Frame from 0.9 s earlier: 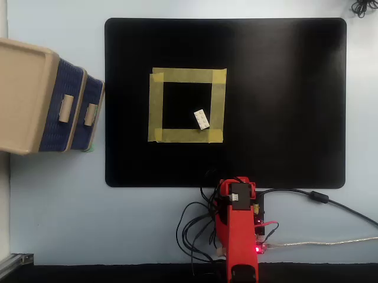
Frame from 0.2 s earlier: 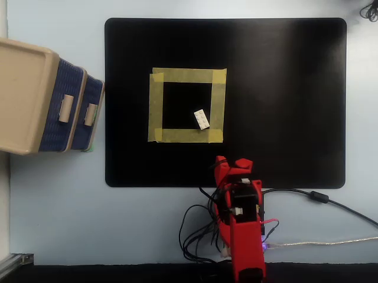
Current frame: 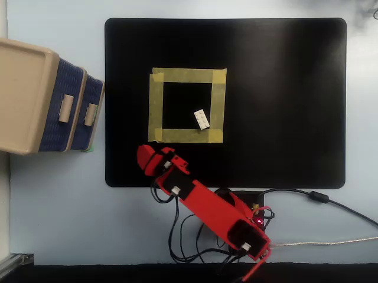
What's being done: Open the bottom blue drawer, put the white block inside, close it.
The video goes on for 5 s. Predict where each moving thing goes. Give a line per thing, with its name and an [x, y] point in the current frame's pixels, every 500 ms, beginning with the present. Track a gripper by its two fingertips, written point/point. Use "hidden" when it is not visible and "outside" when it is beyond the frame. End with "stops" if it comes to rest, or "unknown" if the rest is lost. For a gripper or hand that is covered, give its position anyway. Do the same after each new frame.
blue drawer with beige handle: [61, 107] [61, 107] [61, 107] [68, 109] [81, 113] [95, 116] [106, 119] [106, 119] [106, 119] [106, 119] [93, 116]
white block: [201, 119] [201, 119] [201, 119] [201, 119] [201, 119] [201, 119] [201, 119] hidden hidden [102, 114] hidden
red robot gripper: [141, 147]/[149, 153] [111, 120]/[121, 123] [84, 117]/[94, 118] [90, 116]/[97, 117] [124, 117]/[131, 120] [166, 119]/[172, 123] [199, 120]/[206, 125] [199, 119]/[206, 119] [164, 119]/[172, 115] [106, 118]/[115, 111] [92, 115]/[100, 110]

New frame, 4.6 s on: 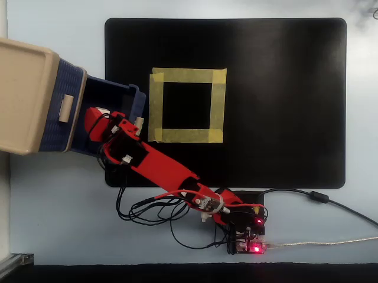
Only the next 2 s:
blue drawer with beige handle: [106, 119] [90, 115] [74, 111] [61, 107] [61, 107]
red robot gripper: [94, 118]/[104, 110] [92, 114]/[99, 110] [89, 110]/[94, 109] [112, 117]/[116, 118] [216, 154]/[219, 157]

